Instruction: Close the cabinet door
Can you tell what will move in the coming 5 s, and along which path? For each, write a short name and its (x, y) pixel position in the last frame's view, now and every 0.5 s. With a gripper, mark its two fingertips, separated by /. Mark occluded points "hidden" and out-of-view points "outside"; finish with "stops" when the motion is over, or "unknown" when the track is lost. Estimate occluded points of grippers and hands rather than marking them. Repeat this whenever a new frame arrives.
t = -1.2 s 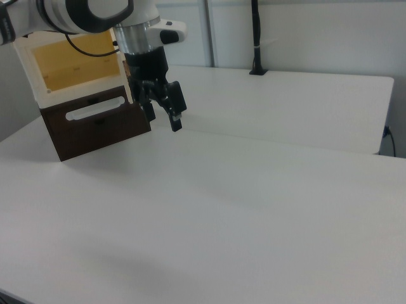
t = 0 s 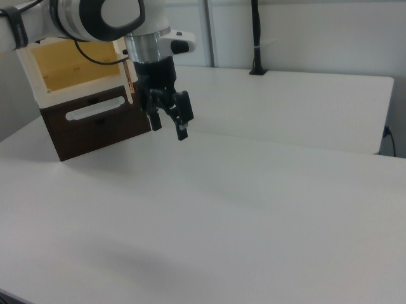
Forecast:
cream cabinet door with orange handle: (122, 63) (122, 63) (122, 63) (122, 63) (117, 64) (97, 66) (90, 64) (84, 63) (79, 61) stops
gripper: (183, 138)/(159, 130) (178, 138)/(170, 135) (189, 99)/(189, 99) (160, 76)/(160, 76) (137, 67)/(137, 66) (103, 71)/(102, 71) (61, 75)/(60, 73) (49, 70)/(48, 68) (46, 66)/(45, 65) (72, 98)/(70, 96) (112, 130)/(102, 125)

